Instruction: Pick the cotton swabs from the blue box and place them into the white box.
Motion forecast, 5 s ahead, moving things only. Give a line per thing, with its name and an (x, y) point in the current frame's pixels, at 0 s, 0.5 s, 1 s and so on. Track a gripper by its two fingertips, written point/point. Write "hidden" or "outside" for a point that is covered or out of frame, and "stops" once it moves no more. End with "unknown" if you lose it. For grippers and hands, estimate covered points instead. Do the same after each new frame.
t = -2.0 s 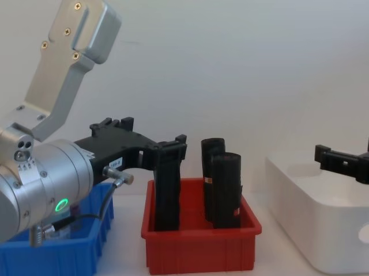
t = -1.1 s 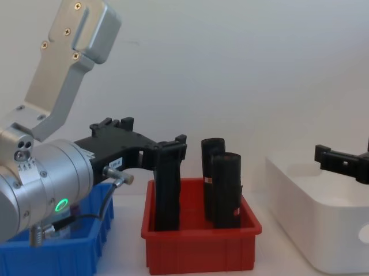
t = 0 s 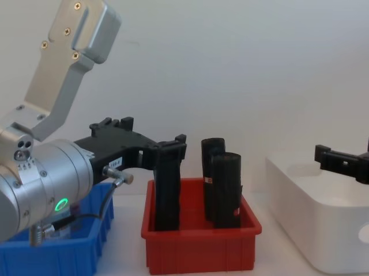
cotton swab jar with blue lid: (54, 222) (54, 222) (54, 222) (54, 222) (54, 222) (54, 222) (54, 222) (54, 222) (55, 222) (67, 201) (78, 180)
left gripper: (128, 123)/(182, 141) (112, 128)/(163, 143) (87, 146)/(136, 159) (63, 164)/(109, 174) (52, 175)/(97, 183) (42, 186)/(86, 193) (32, 197)/(74, 202) (33, 201)/(76, 205) (47, 208)/(76, 211) (58, 183)/(86, 187) (69, 159)/(95, 162)

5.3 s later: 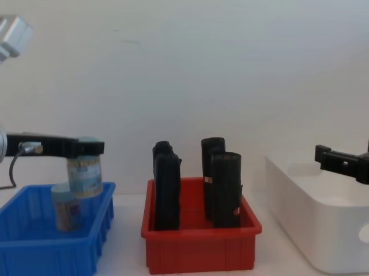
cotton swab jar with blue lid: (85, 167) (118, 149) (150, 131) (156, 129) (162, 127) (167, 126) (167, 126) (167, 126) (167, 126) (166, 125) (165, 122)
left gripper: (76, 145)/(101, 148) (110, 123)/(134, 126) (145, 102)/(167, 105) (150, 99)/(173, 102) (156, 97)/(179, 99) (162, 94)/(184, 96) (162, 94)/(184, 96) (162, 94)/(184, 96) (162, 94)/(184, 96) (161, 94)/(184, 96) (149, 93)/(188, 96)
right gripper: (319, 152)/(368, 144) (319, 152)/(368, 144) (319, 152)/(368, 144) (272, 156)/(321, 144) (224, 160)/(273, 143) (177, 163)/(225, 143) (162, 156)/(211, 135) (149, 150)/(199, 129) (148, 150)/(194, 131) (148, 147)/(183, 133) (147, 144)/(180, 132)

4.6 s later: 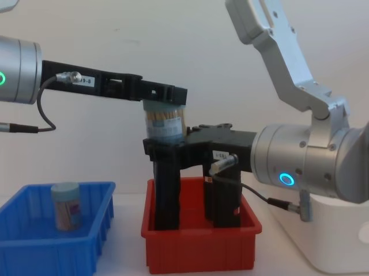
cotton swab jar with blue lid: (165, 125) (164, 122) (197, 118) (263, 116) (331, 126) (342, 162) (352, 197) (363, 233) stops
left gripper: (161, 94)/(184, 96) (146, 93)/(189, 97) (143, 93)/(189, 97) (143, 93)/(189, 97) (143, 93)/(189, 97) (143, 93)/(189, 97) (143, 93)/(189, 97) (143, 93)/(189, 97) (145, 103)/(190, 111) (145, 116)/(189, 130) (139, 121)/(186, 138)
right gripper: (148, 146)/(180, 133) (146, 144)/(179, 131) (178, 141)/(212, 129) (244, 136)/(278, 127) (311, 145)/(345, 138) (320, 150)/(353, 143) (330, 154)/(361, 149) (339, 159)/(368, 154) (336, 159)/(368, 152) (329, 157)/(368, 149) (322, 154)/(368, 146)

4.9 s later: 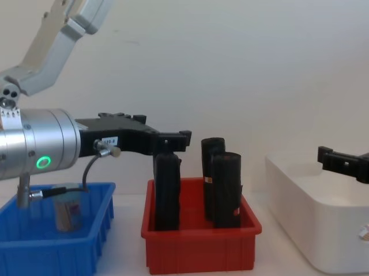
black roll with red label: (227, 200) (227, 200) (227, 200) (227, 200) (227, 200) (227, 200) (227, 200) (227, 200) (227, 200) (224, 196) (232, 165)
left gripper: (140, 121)/(186, 138) (134, 122)/(184, 140) (129, 123)/(183, 141) stops
right gripper: (322, 154)/(368, 146) (320, 153)/(368, 145) (319, 152)/(368, 144) (318, 153)/(368, 145) (305, 158)/(356, 148) (278, 167)/(325, 155) (243, 178)/(285, 163) (221, 183)/(260, 167) (214, 183)/(242, 170) (210, 177)/(234, 167) (220, 148)/(244, 138)

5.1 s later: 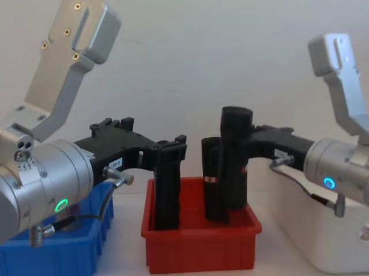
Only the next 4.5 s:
black roll with red label: (235, 158) (270, 118) (303, 122) (335, 127) (326, 157) (317, 190) (315, 196) stops
right gripper: (223, 141)/(247, 132) (259, 99)/(285, 91) (292, 104)/(318, 96) (324, 108)/(352, 101) (315, 137)/(341, 130) (300, 153)/(335, 147) (296, 154)/(339, 146) (299, 149)/(342, 142) stops

